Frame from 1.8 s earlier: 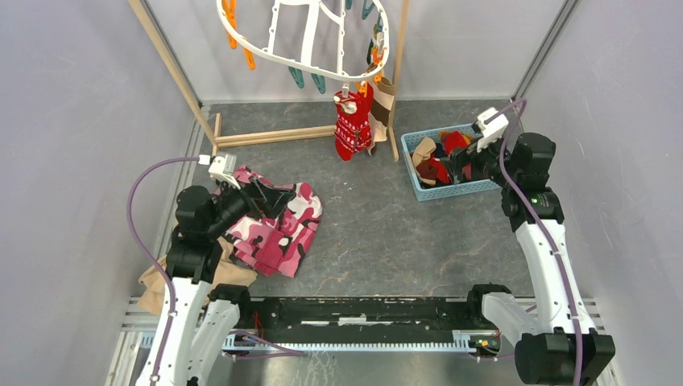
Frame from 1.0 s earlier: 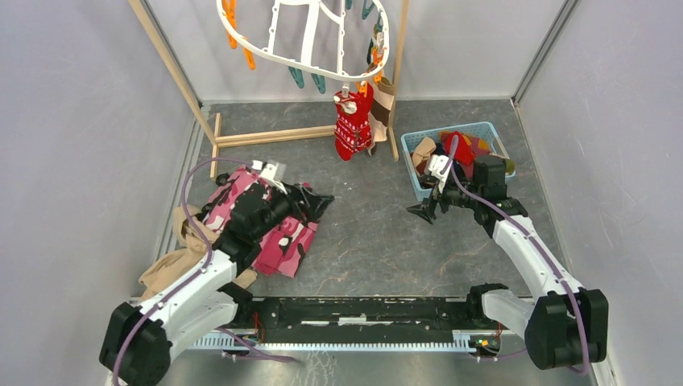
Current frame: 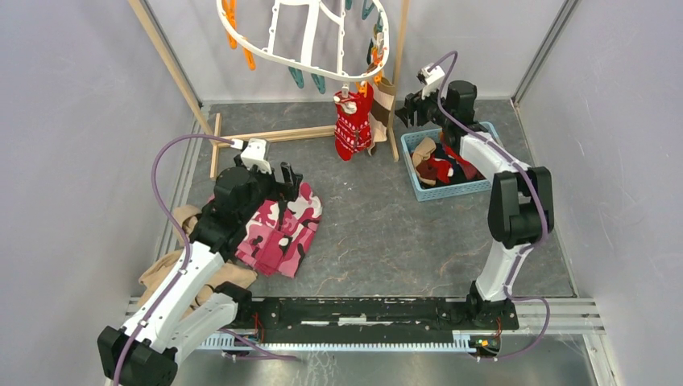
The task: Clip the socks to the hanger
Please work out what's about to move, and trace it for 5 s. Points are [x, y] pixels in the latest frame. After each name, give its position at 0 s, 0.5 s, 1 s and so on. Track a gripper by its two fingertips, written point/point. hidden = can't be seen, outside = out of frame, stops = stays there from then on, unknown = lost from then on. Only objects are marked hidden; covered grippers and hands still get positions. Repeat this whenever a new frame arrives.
wooden hanger stand: [271, 85] [271, 85] [271, 85] [298, 85] [342, 87] [356, 87] stops
white round clip hanger: [304, 32] [304, 32] [304, 32] [324, 34] [369, 35] [380, 36] stops
light blue basket: [457, 161] [457, 161] [457, 161] [467, 163] [494, 166] [504, 167] stops
tan striped sock with maroon cuff: [425, 159] [425, 159] [425, 159] [434, 157] [459, 160] [468, 161] stops
robot's left gripper: [271, 170]/[300, 174] [267, 170]/[296, 175] [268, 171]/[297, 175] [270, 172]/[298, 178] [278, 172]/[305, 180] [285, 175]/[311, 185] [293, 182]/[314, 193] [294, 178]/[317, 190] [289, 180]/[312, 190] [284, 181]/[307, 188] [283, 180]/[305, 186]
robot's right gripper: [397, 112]/[412, 102] [391, 91]/[404, 87] [390, 85]/[397, 83] [407, 89]/[412, 87] [448, 94]/[453, 91] [457, 99]/[477, 89] [474, 122]/[500, 106] [464, 167]/[489, 149] [477, 156]/[497, 152] [474, 152]/[491, 154] [480, 145]/[481, 145]

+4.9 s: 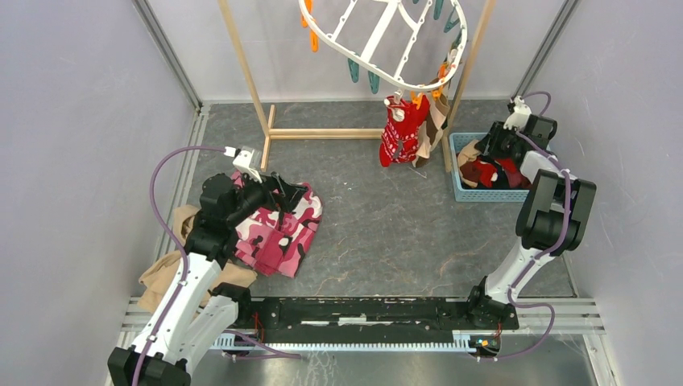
tan striped sock with maroon cuff: [468, 161] [476, 154] [488, 147] [492, 144] [461, 162] [430, 182] [399, 201] [396, 202] [358, 229] [360, 225] [365, 217]
robot's left gripper: [284, 180]/[306, 187] [286, 180]/[307, 187] [293, 180]/[312, 190] [297, 181]/[314, 192] [322, 192]/[332, 211] [374, 229]/[386, 256] [382, 220]/[399, 236] [397, 221]/[397, 221] [367, 216]/[367, 216] [364, 205]/[364, 205] [364, 202]/[364, 202]
robot's right gripper: [477, 146]/[484, 146] [492, 132]/[492, 132] [505, 125]/[505, 125] [513, 117]/[513, 117] [502, 115]/[502, 115] [417, 178]/[417, 178] [406, 182]/[406, 182] [406, 182]/[406, 182] [402, 205]/[402, 172] [391, 235]/[382, 204] [381, 227]/[377, 201]

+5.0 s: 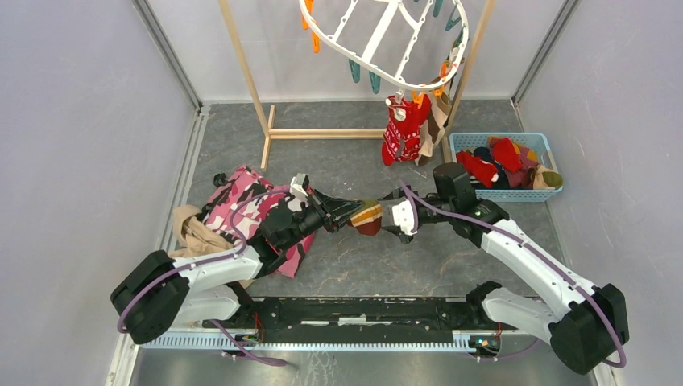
tan striped sock with maroon cuff: [365, 218] [366, 215] [367, 215] [363, 217] [360, 219] [360, 221] [362, 222] [363, 222] [359, 222] [360, 230] [366, 244]
robot's left gripper: [364, 202]/[364, 202] [366, 201]/[366, 201] [365, 202]/[365, 202] [361, 207]/[360, 202] [329, 210]/[337, 217] [343, 214]/[358, 244] [355, 205]/[364, 228] [366, 212]/[367, 213] [350, 221]/[350, 221] [359, 220]/[359, 220] [365, 227]/[365, 227]
robot's right gripper: [382, 227]/[377, 201] [378, 220]/[376, 195] [377, 221]/[375, 198] [373, 213]/[373, 213] [377, 209]/[377, 209] [376, 209]/[376, 209] [376, 214]/[376, 214] [377, 214]/[376, 213] [388, 205]/[388, 188] [383, 228]/[378, 200] [379, 226]/[375, 209]

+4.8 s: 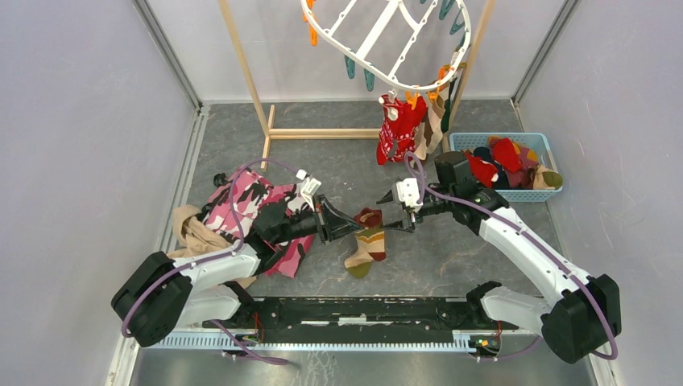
tan striped sock with maroon cuff: [366, 243] [367, 245] [366, 243] [367, 242] [382, 222] [382, 200] [382, 196] [382, 200] [381, 200] [378, 193] [379, 192]
robot's left gripper: [364, 225]/[364, 225] [365, 226]/[365, 226] [364, 225]/[364, 225] [351, 217]/[358, 232] [341, 186]/[355, 205] [342, 162]/[356, 183] [351, 172]/[363, 201] [373, 167]/[382, 193] [381, 180]/[381, 180] [373, 168]/[373, 168] [379, 163]/[379, 163]
robot's right gripper: [380, 227]/[376, 204] [376, 222]/[376, 222] [374, 218]/[374, 218] [375, 217]/[375, 217] [386, 197]/[386, 197] [387, 174]/[387, 174] [388, 172]/[388, 172] [386, 177]/[386, 177] [385, 178]/[385, 178] [396, 182]/[400, 160] [382, 192]/[387, 170]

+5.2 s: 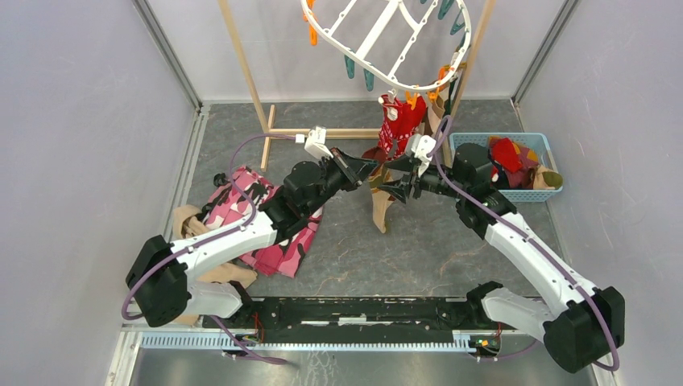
tan striped sock with maroon cuff: [380, 191] [374, 183] [381, 183] [386, 182] stops
robot's left gripper: [377, 161]/[377, 161] [381, 157]/[381, 157] [379, 159]/[384, 157] [331, 153]/[353, 157] [337, 125]/[350, 130] [351, 95]/[362, 97] [358, 85]/[370, 87] [363, 80]/[374, 82] [367, 74]/[377, 76] [370, 71]/[378, 73] [376, 72]/[381, 73]
robot's right gripper: [377, 185]/[384, 165] [371, 178]/[379, 161] [374, 170]/[374, 170] [381, 168]/[381, 168] [378, 162]/[378, 162] stops

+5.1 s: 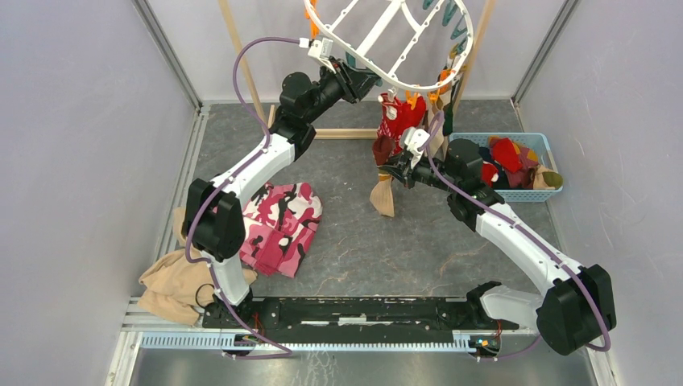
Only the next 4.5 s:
tan striped sock with maroon cuff: [383, 177] [383, 177] [383, 178] [383, 178] [382, 176] [372, 160] [366, 147] [367, 141] [368, 135] [368, 132]
robot's right gripper: [378, 163]/[378, 163] [379, 163]/[379, 163] [379, 164]/[379, 164] [378, 164]/[378, 164] [378, 165]/[378, 165] [367, 138]/[367, 138] [360, 129]/[360, 129] [367, 117]/[367, 117] [366, 111]/[366, 111] [368, 110]/[368, 110]

